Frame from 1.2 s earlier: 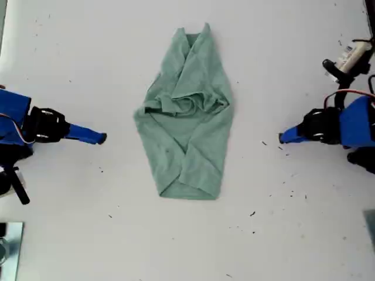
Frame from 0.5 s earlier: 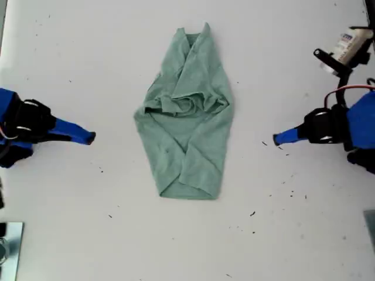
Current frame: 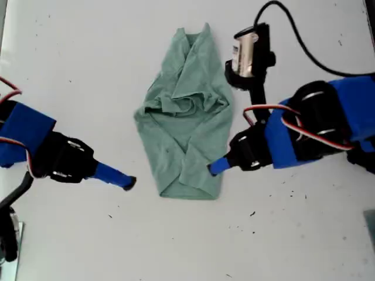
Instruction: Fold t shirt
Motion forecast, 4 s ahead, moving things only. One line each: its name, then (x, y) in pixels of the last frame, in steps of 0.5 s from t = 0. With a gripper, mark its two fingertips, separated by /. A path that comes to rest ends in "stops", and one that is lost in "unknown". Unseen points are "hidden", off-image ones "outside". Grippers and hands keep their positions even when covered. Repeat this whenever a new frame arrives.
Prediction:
green t-shirt: (187, 119) (187, 119) (187, 119) (188, 123) (183, 152) (176, 144) (171, 131) (166, 120) (163, 114)
robot's left gripper: (122, 183)/(114, 180) (146, 187)/(131, 180) (167, 175)/(153, 170) (173, 180)/(172, 179) (180, 217)/(180, 217) (179, 186)/(179, 186) (166, 116)/(153, 114) (100, 78)/(89, 85) (103, 137)/(98, 140)
robot's right gripper: (241, 155)/(223, 162) (231, 166)/(203, 178) (226, 172)/(202, 183) (218, 174)/(216, 175) (217, 189)/(215, 191) (198, 147)/(196, 148) (187, 84)/(167, 93) (289, 17)/(273, 16) (288, 113)/(279, 111)

